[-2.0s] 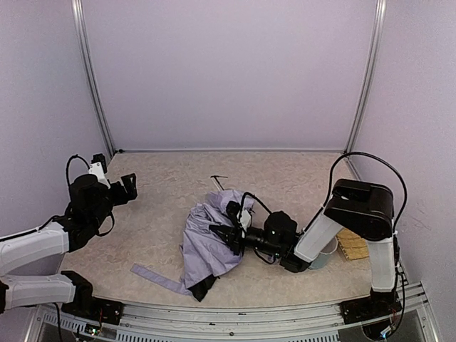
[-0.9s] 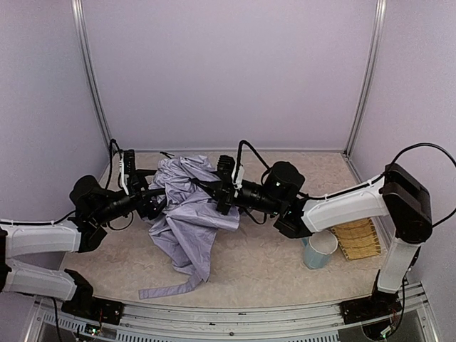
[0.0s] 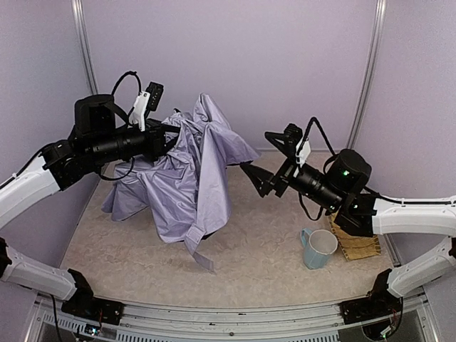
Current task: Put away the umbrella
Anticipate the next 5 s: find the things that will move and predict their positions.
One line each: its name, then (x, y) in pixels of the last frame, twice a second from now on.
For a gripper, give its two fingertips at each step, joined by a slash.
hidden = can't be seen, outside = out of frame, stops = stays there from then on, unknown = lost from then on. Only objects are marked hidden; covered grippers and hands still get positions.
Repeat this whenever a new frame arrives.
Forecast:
lavender folding umbrella: (182, 172) (184, 215) (181, 225) (190, 225) (194, 230) (201, 232) (229, 216) (257, 156) (253, 155) (254, 158) (267, 157)
robot's left gripper: (182, 130)/(185, 132) (204, 203)/(207, 204) (187, 187)/(190, 190) (190, 194)/(191, 198) (204, 202)/(204, 207) (208, 191)/(210, 207) (185, 169)/(195, 193) (206, 220)/(204, 244) (236, 231)/(229, 261) (232, 247)/(232, 247) (218, 210)/(219, 210)
robot's right gripper: (242, 163)/(266, 135) (244, 176)/(268, 151) (242, 184)/(263, 154) (209, 210)/(214, 170) (194, 232)/(193, 200) (201, 226)/(201, 208) (233, 211)/(237, 196) (267, 143)/(273, 124) (260, 147)/(264, 127) (259, 149)/(263, 129) (269, 149)/(275, 131)

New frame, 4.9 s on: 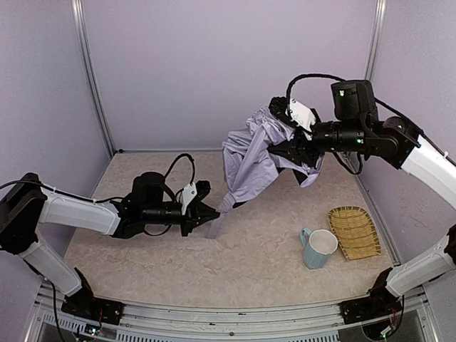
lavender folding umbrella: (269, 152) (248, 198) (231, 226) (229, 245) (229, 260) (229, 257) (229, 256) (238, 252) (247, 248) (248, 246) (245, 242)
robot's left gripper: (219, 214)/(219, 214) (222, 178)/(222, 178) (235, 180)/(235, 180) (222, 188)/(226, 198) (171, 164)/(189, 175) (195, 245)/(200, 271) (214, 256)/(216, 284) (226, 254)/(227, 268) (234, 262)/(234, 267) (233, 259)/(233, 262) (232, 258)/(232, 260)
robot's right gripper: (269, 148)/(275, 130) (232, 225)/(232, 203) (221, 270)/(215, 253) (224, 291)/(219, 274) (221, 288)/(220, 274) (220, 282)/(218, 273) (219, 279)/(217, 273) (227, 274)/(226, 266) (237, 272)/(237, 255) (247, 240)/(251, 216) (254, 262)/(256, 246)

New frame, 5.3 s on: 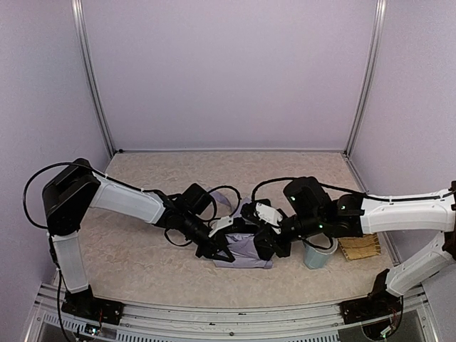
robot's left gripper: (232, 259)/(232, 261) (232, 259)/(232, 261) (216, 244)/(217, 264) (228, 245)/(224, 270) (227, 240)/(226, 263) (226, 237)/(221, 266) (228, 253)/(227, 263) (234, 261)/(234, 270) (238, 262)/(237, 268) (237, 262)/(237, 267) (237, 259)/(237, 264)
robot's right gripper: (251, 241)/(251, 241) (245, 228)/(245, 228) (237, 236)/(237, 236) (235, 237)/(235, 237) (234, 237)/(234, 237) (232, 238)/(232, 238) (232, 237)/(236, 233) (259, 198)/(269, 189) (250, 277)/(254, 249) (254, 274)/(256, 243) (254, 268)/(255, 238)

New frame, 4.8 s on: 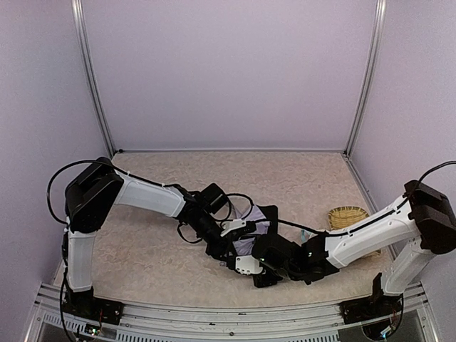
lavender folding umbrella: (249, 239) (249, 237) (247, 237) (242, 239) (238, 243) (232, 254) (230, 256) (230, 256) (245, 250) (248, 237) (246, 236)
robot's left gripper: (237, 260)/(237, 266) (236, 258)/(236, 263) (236, 259)/(235, 263) (232, 255)/(231, 267) (206, 227)/(213, 252) (183, 217)/(188, 260) (207, 261)/(207, 288) (213, 262)/(213, 279) (229, 263)/(229, 269) (234, 255)/(234, 260) (234, 254)/(234, 258)
robot's right gripper: (254, 271)/(256, 241) (251, 266)/(252, 233) (257, 264)/(258, 234) (247, 263)/(247, 251) (240, 268)/(241, 258) (235, 279)/(236, 271) (233, 279)/(233, 275) (234, 278)/(234, 274) (242, 267)/(248, 256) (252, 253)/(260, 229) (250, 266)/(250, 236)

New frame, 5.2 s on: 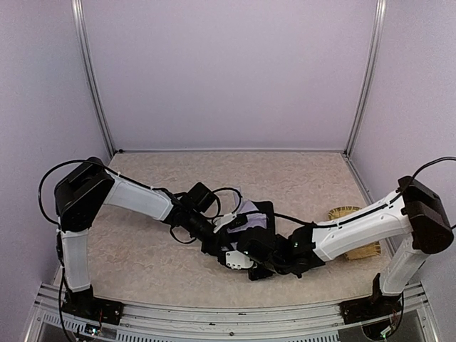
lavender folding umbrella: (246, 236) (244, 238) (240, 244) (238, 251) (236, 257) (236, 260) (244, 260) (246, 257) (245, 253) stops
robot's left gripper: (234, 254)/(234, 258) (233, 255)/(233, 259) (210, 235)/(216, 258) (184, 213)/(194, 253) (210, 256)/(208, 288) (227, 256)/(223, 280) (234, 262)/(231, 276) (238, 264)/(237, 277) (235, 263)/(234, 272) stops
robot's right gripper: (250, 264)/(249, 236) (249, 258)/(249, 242) (243, 267)/(242, 258) (239, 278)/(238, 272) (238, 278)/(238, 275) (237, 278)/(237, 276) (240, 277)/(242, 271) (254, 251)/(261, 238) (255, 266)/(261, 241) (246, 283)/(249, 250) (246, 275)/(246, 254)

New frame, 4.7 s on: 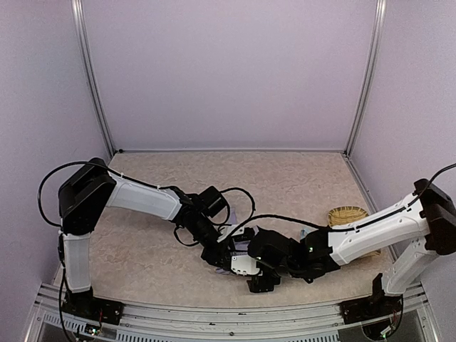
lavender folding umbrella: (244, 252) (242, 252) (234, 258) (228, 264) (234, 244) (246, 208) (259, 172) (239, 206) (222, 252) (218, 265) (218, 269)
robot's left gripper: (233, 264)/(232, 272) (232, 264)/(230, 273) (209, 242)/(214, 264) (177, 177)/(193, 210) (189, 186)/(194, 219) (194, 177)/(201, 210) (178, 177)/(194, 209) (164, 167)/(184, 197) (173, 185)/(186, 213) (206, 254)/(201, 284) (210, 258)/(206, 286)
robot's right gripper: (248, 280)/(250, 246) (245, 272)/(246, 255) (231, 269)/(232, 257) (234, 278)/(235, 267) (235, 283)/(235, 274) (235, 275)/(237, 266) (257, 178)/(264, 169) (234, 219)/(236, 208) (220, 271)/(222, 260) (224, 284)/(225, 277) (224, 282)/(225, 277)

